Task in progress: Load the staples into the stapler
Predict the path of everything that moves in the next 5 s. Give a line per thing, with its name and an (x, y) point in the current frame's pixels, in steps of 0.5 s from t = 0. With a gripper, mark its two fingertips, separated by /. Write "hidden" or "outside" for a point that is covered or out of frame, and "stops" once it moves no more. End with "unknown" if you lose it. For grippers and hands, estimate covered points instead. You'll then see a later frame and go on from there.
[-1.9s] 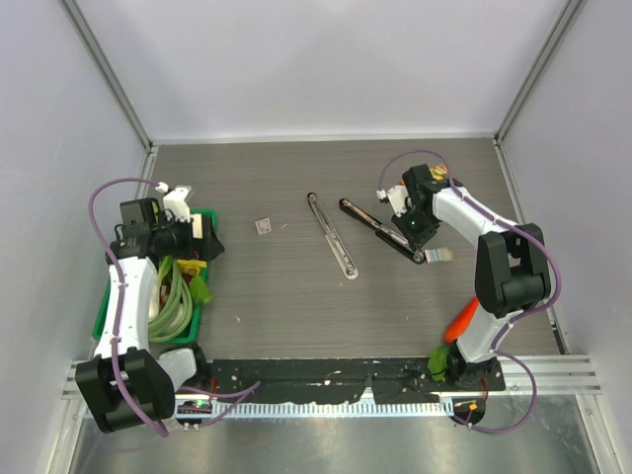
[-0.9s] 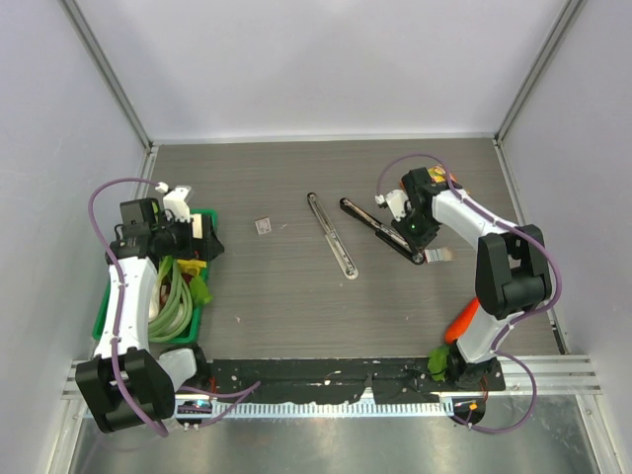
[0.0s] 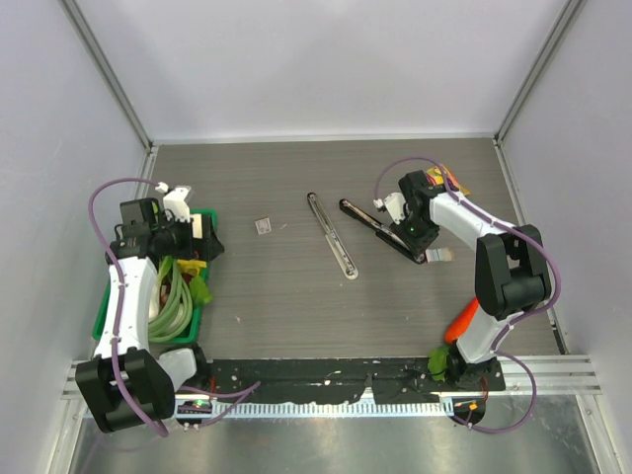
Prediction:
robot's right gripper: (416, 256)/(422, 250) (415, 250)/(421, 244) (410, 253)/(414, 248) (410, 253)/(415, 248) (410, 251)/(415, 245) (410, 250)/(415, 244) (411, 249)/(413, 246) (407, 252)/(410, 248) (407, 254)/(414, 247) (408, 255)/(414, 246) (405, 251)/(411, 241)

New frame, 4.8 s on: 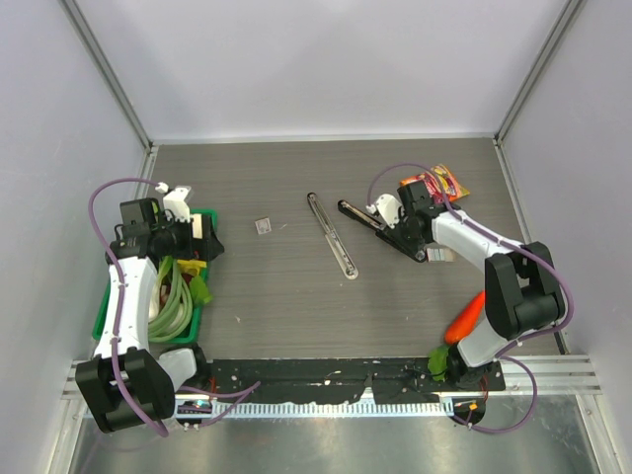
robot's right gripper: (407, 250)/(414, 241) (405, 251)/(411, 242) (406, 251)/(411, 242) (407, 250)/(411, 242) (408, 248)/(410, 244) (406, 243)/(409, 239) (411, 236)/(414, 233) (410, 239)/(413, 237) (411, 232)/(414, 229) (407, 240)/(410, 238) (408, 240)/(411, 238)

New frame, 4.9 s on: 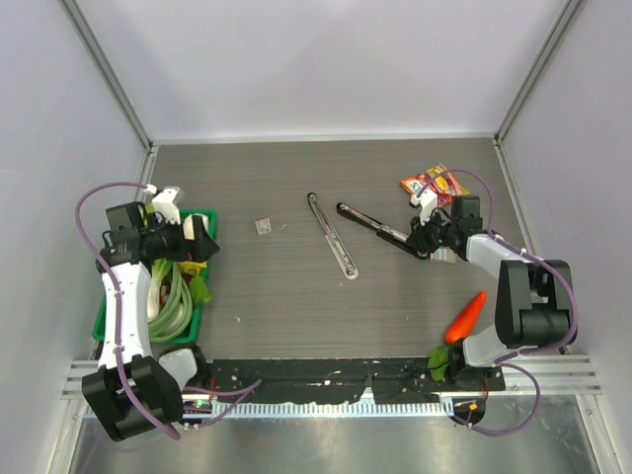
black stapler: (382, 231) (382, 231) (382, 231) (382, 231) (382, 231) (380, 233) (374, 237) (370, 240) stops
robot's right gripper: (408, 241)/(411, 239) (409, 239)/(412, 236) (411, 239)/(414, 236) (412, 239)/(415, 236) (413, 240)/(416, 235) (411, 241)/(414, 237) (401, 248)/(404, 245) (398, 258)/(403, 252) (401, 252)/(405, 246) stops

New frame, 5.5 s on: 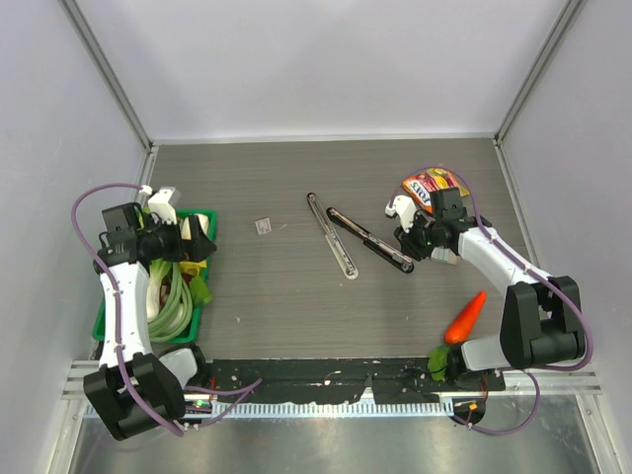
robot's right gripper: (402, 252)/(407, 246) (404, 253)/(408, 247) (404, 255)/(408, 249) (399, 268)/(404, 257) (395, 266)/(401, 253) (396, 262)/(401, 251) (398, 262)/(401, 255) (399, 256)/(402, 250) (398, 257)/(400, 251) (400, 254)/(403, 249) (398, 259)/(400, 254)

